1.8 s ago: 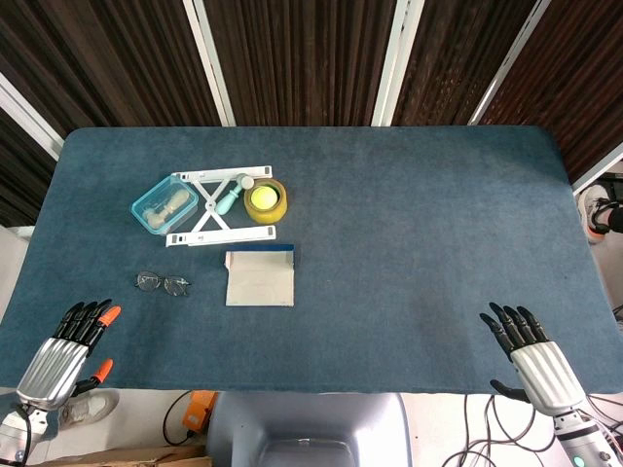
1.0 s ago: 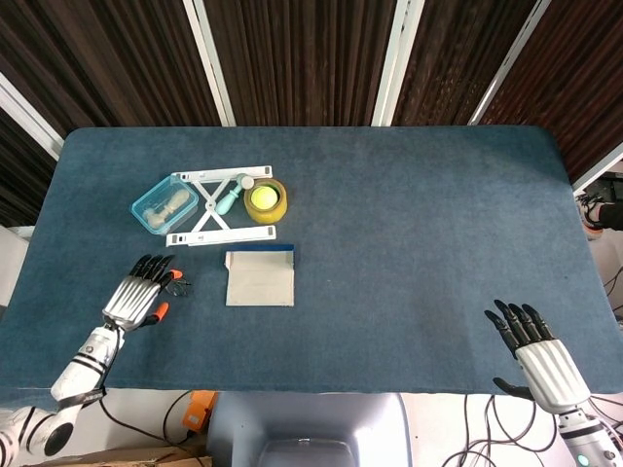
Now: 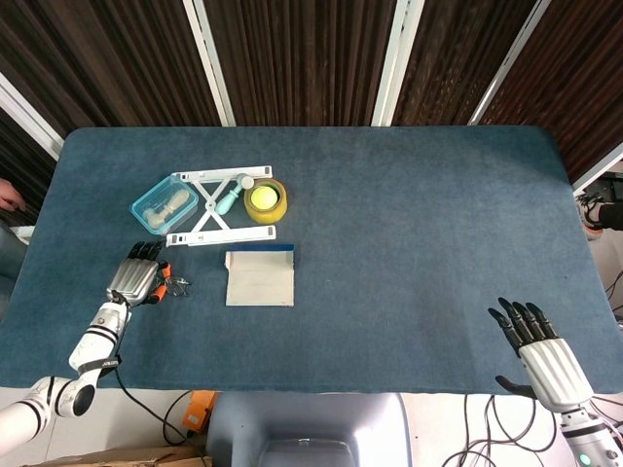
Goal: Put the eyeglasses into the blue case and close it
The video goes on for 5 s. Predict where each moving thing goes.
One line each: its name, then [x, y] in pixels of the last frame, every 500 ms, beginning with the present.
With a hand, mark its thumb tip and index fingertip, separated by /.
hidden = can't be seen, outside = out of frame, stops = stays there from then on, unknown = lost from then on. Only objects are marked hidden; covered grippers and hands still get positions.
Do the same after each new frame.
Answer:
thin-framed eyeglasses: [162, 283] [161, 281] [172, 279] [208, 283] [257, 285] [265, 277] [260, 271] [256, 269] [255, 263] stops
left robot hand: [165, 282]/[168, 272] [161, 278]/[162, 270] [172, 276]/[173, 269] [207, 278]/[209, 272] [257, 278]/[259, 273] [266, 270]/[268, 263] [260, 266]/[262, 259] [256, 261]/[259, 254] [255, 258]/[256, 250] [254, 255]/[255, 245] [256, 255]/[257, 239]

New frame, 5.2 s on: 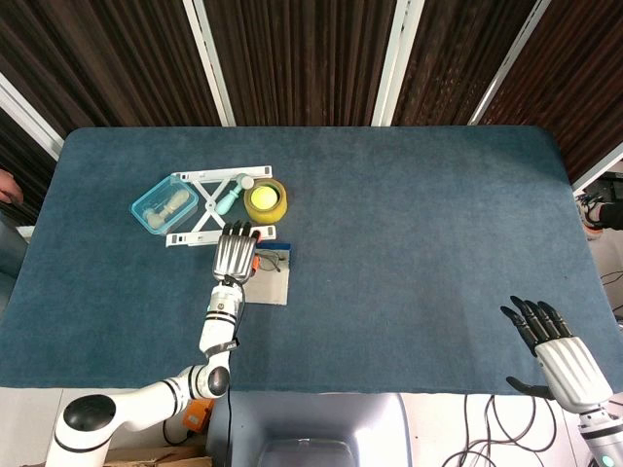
thin-framed eyeglasses: [256, 260] [256, 260] [256, 260] [256, 260] [256, 259] [256, 257] [255, 254] [256, 256] [260, 277] [262, 285] [268, 283]
blue glasses case: [255, 273] [255, 273] [255, 273] [255, 273] [255, 273] [255, 269] [255, 263] [257, 263] [260, 278] [260, 286] [267, 284]
left robot hand: [257, 256]/[259, 235] [260, 297]/[270, 269] [253, 308]/[264, 278] [250, 305]/[260, 278] [251, 304]/[260, 277] [251, 298]/[258, 273] [250, 288]/[256, 269] [252, 284]/[256, 272] [248, 294]/[253, 283] [246, 292]/[251, 281] [255, 284]/[259, 273]

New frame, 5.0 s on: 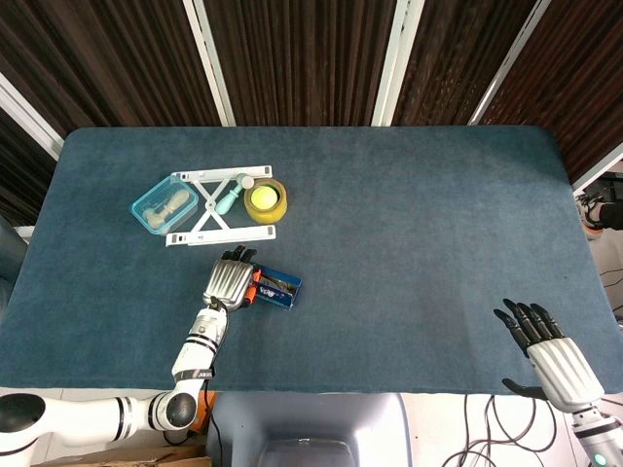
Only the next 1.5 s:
left robot hand: [255, 284]/[259, 273] [257, 275]/[260, 264] [258, 270]/[262, 256] [260, 267]/[265, 238]

